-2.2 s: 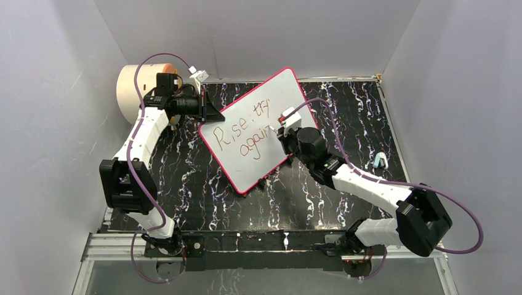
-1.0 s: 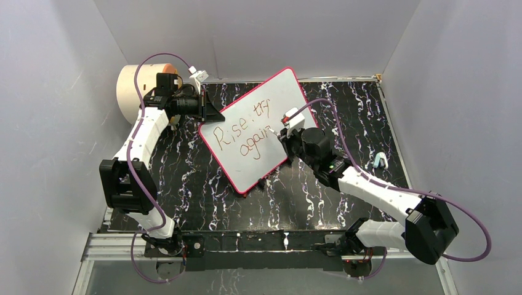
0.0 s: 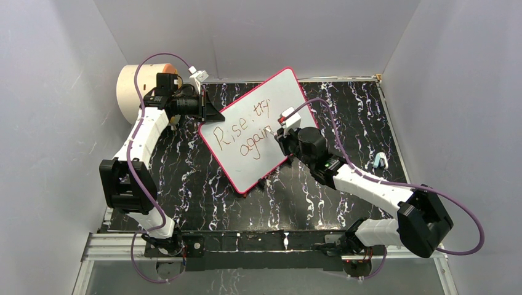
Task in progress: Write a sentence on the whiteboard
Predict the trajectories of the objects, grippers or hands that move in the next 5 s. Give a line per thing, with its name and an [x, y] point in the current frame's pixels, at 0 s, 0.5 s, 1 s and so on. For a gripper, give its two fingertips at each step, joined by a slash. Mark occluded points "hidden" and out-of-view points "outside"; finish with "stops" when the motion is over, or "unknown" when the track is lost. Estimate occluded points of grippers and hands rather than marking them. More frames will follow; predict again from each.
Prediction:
white marker: [277, 137] [278, 137] [282, 138] [289, 138] [287, 139] [290, 136] [296, 135] [302, 137] [307, 138] [312, 140] [316, 140]
robot's left gripper: [224, 119]/[225, 119] [224, 119]/[225, 119] [224, 119]/[225, 119] [224, 119]/[225, 119] [224, 119]/[225, 119] [225, 118]/[225, 119] [216, 117]/[225, 117] [187, 107]/[206, 106] [208, 134]/[227, 134] [240, 172]/[261, 180] [251, 190]/[271, 200]
robot's right gripper: [276, 135]/[277, 134] [276, 137]/[277, 136] [282, 135]/[284, 134] [288, 135]/[289, 134] [286, 137]/[287, 137] [288, 136]/[289, 135] [296, 133]/[298, 132] [302, 136]/[304, 135] [306, 140]/[308, 139] [311, 140]/[313, 140] [317, 139]/[318, 139]

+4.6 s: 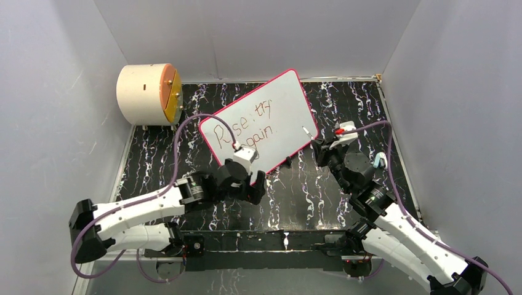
white marker: [313, 140] [316, 140] [316, 140] [316, 140] [316, 140] [316, 140] [316, 140] [316, 140] [316, 140] [313, 142] [300, 144]
robot's left gripper: [245, 181]/[265, 190] [252, 191]/[272, 201] [252, 188]/[271, 199] [247, 182]/[265, 193] [246, 183]/[261, 189] [245, 186]/[254, 189] [245, 189]/[251, 190] [245, 190]/[250, 191] [244, 191]/[249, 192] [245, 191]/[248, 192] [246, 175]/[249, 175]
robot's right gripper: [314, 139]/[316, 139] [317, 139]/[318, 139] [317, 139]/[318, 139] [317, 139]/[319, 139] [317, 139]/[319, 139] [317, 139]/[319, 139] [317, 139]/[319, 139] [317, 139]/[319, 139] [317, 139]/[319, 139] [316, 139]/[317, 139] [302, 145]/[304, 145]

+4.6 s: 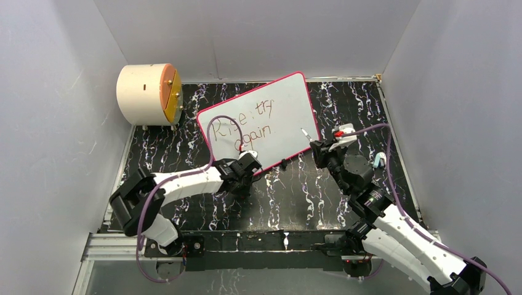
white marker: [312, 143] [296, 145] [280, 148] [268, 150] [266, 148] [265, 147] [265, 147] [266, 145] stops
red-brown marker cap: hidden hidden hidden [239, 125] [241, 125] [244, 125] [245, 125] [247, 125] [249, 125] [252, 125] [254, 124]
robot's left gripper: [244, 191]/[247, 192] [246, 169]/[249, 169] [240, 137]/[243, 137] [238, 123]/[239, 122] [239, 122]/[240, 121] [242, 124]/[243, 122] [244, 123]/[245, 121] [245, 124]/[246, 122] [250, 125]/[250, 123] [253, 124]/[254, 123] [255, 124]/[256, 123]
robot's right gripper: [313, 141]/[314, 141] [298, 146]/[300, 145] [282, 147]/[283, 146] [266, 150]/[267, 148] [264, 147]/[265, 146] [264, 147]/[265, 146] [264, 147]/[266, 145] [265, 145]/[267, 144] [264, 144]/[266, 142] stops

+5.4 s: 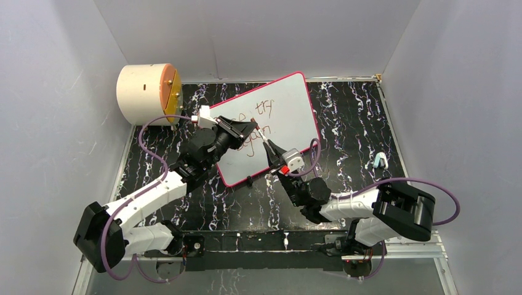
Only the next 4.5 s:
white marker: [266, 141] [270, 142] [278, 143] [282, 142] [281, 143] [281, 143] [277, 142] [279, 148] [285, 172] [289, 190]
red-brown marker cap: [254, 124] [259, 125] [265, 127] [267, 129] [264, 133] [264, 131] [259, 132] [261, 140] [268, 166] [273, 187]
robot's left gripper: [257, 125]/[257, 124] [256, 130]/[257, 128] [250, 140]/[257, 133] [251, 131]/[259, 125] [262, 128]/[266, 125] [266, 125]/[267, 124] [261, 126]/[262, 125] [245, 135]/[252, 132] [202, 139]/[223, 135] [165, 151]/[190, 144]
robot's right gripper: [265, 139]/[267, 138] [270, 142]/[271, 141] [277, 142]/[279, 141] [283, 140]/[284, 139] [281, 142]/[282, 141] [281, 140]/[281, 140] [275, 140]/[276, 139] [280, 146]/[281, 145] [285, 169]/[286, 168] [288, 187]/[289, 187]

